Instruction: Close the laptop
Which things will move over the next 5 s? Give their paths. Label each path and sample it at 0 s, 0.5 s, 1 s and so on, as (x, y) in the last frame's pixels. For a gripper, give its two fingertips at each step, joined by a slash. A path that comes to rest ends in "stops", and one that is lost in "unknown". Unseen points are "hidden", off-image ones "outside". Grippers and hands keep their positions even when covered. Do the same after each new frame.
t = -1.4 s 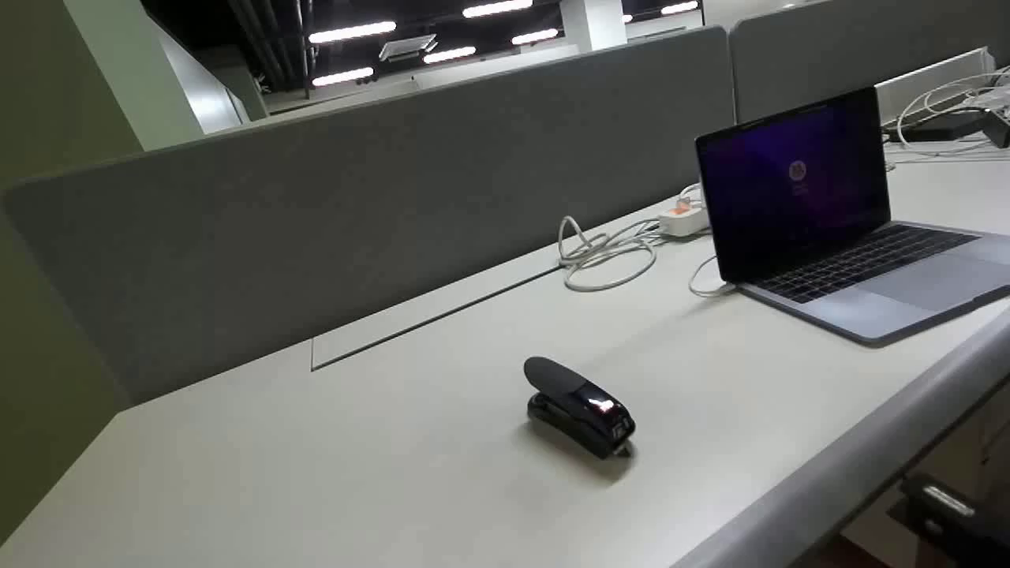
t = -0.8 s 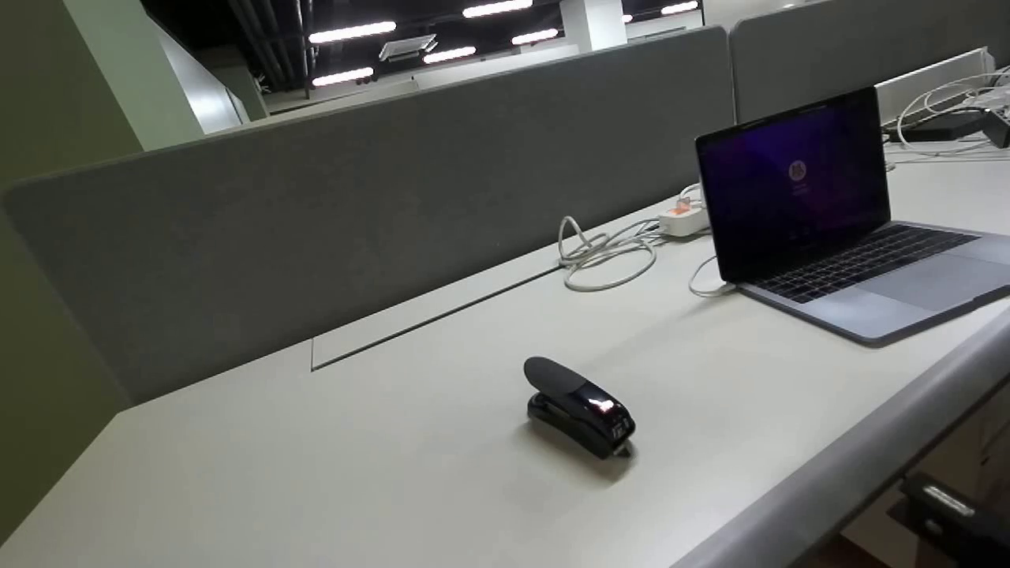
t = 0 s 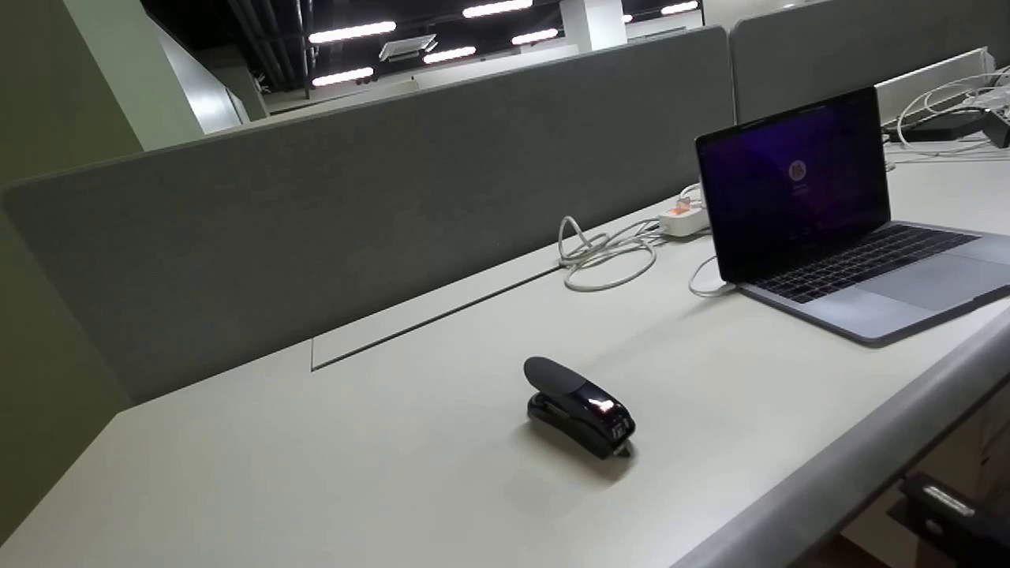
gray laptop: (843, 226) (843, 226) (843, 226) (843, 226) (843, 226) (843, 226) (843, 226) (844, 225) (851, 224) (859, 228) (866, 238)
black two-finger gripper: outside outside outside outside (778, 69)/(833, 50) (768, 100)/(818, 81) (758, 120)/(805, 101) (757, 129)/(804, 110) (772, 132)/(822, 112) (794, 146)/(848, 124) (818, 169)/(875, 144)

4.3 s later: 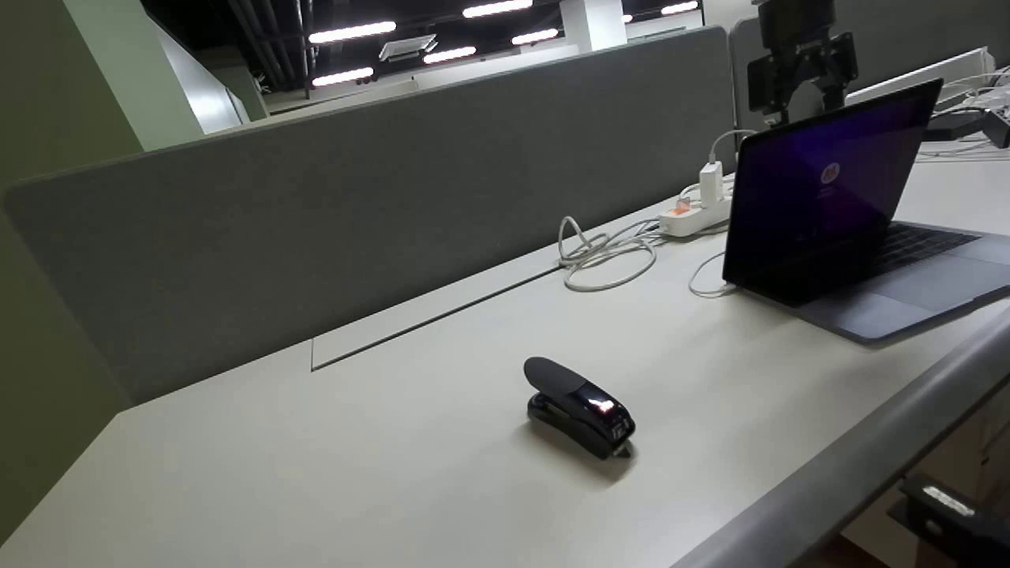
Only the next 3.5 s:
gray laptop: (855, 224) (862, 233) (870, 243) (875, 250) (876, 260) (877, 272) stops
black two-finger gripper: (783, 136)/(835, 115) (807, 158)/(862, 135) (831, 181)/(889, 154) (846, 201)/(906, 173) (857, 229)/(916, 200) (877, 264)/(937, 233) (869, 272)/(935, 245) (862, 279)/(933, 258)

